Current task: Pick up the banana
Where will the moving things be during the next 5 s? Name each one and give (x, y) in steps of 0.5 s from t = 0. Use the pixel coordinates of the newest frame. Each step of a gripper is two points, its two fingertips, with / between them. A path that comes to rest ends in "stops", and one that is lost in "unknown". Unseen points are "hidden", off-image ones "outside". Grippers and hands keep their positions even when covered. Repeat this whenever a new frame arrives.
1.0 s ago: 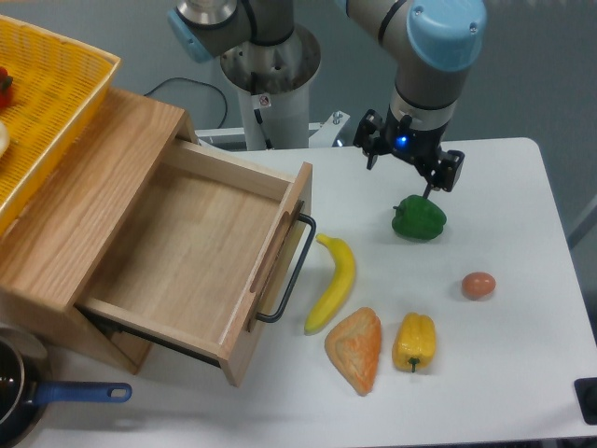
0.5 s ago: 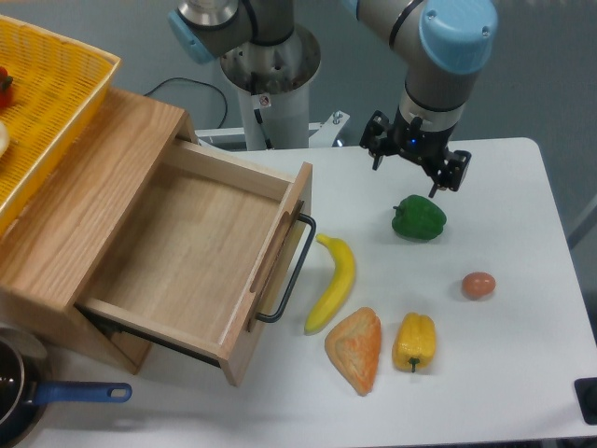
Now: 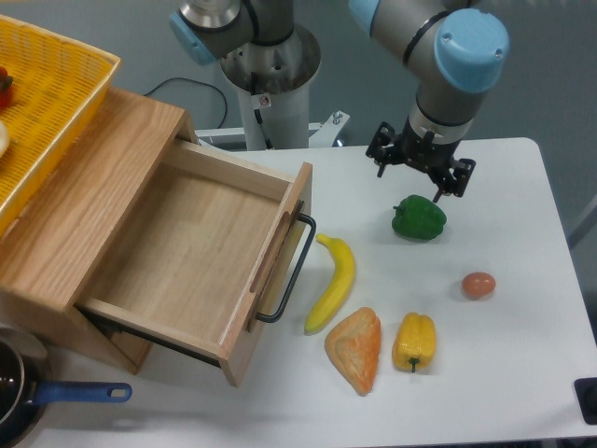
gripper: (433, 197)/(382, 174) (446, 214)/(395, 196) (432, 250)/(382, 232) (418, 260)/(369, 242) (407, 287)/(358, 268) (399, 290)/(352, 271) (386, 292)/(341, 273) (379, 296)/(335, 275) (373, 299)/(330, 278) (370, 299)/(329, 279) (368, 299)/(330, 281)

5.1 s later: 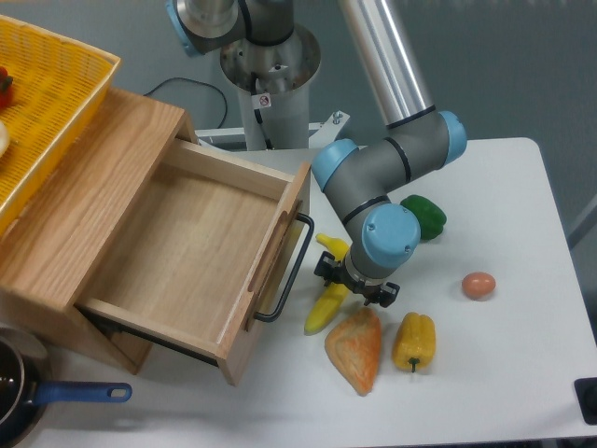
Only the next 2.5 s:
yellow banana: (337, 284) (343, 287) (352, 290) (372, 277) (381, 261) (386, 245)
gripper: (367, 299)/(330, 281) (361, 297)/(337, 285) (365, 299)/(348, 291) (388, 287)/(370, 278) (407, 261)/(388, 251) (405, 248)/(386, 238)

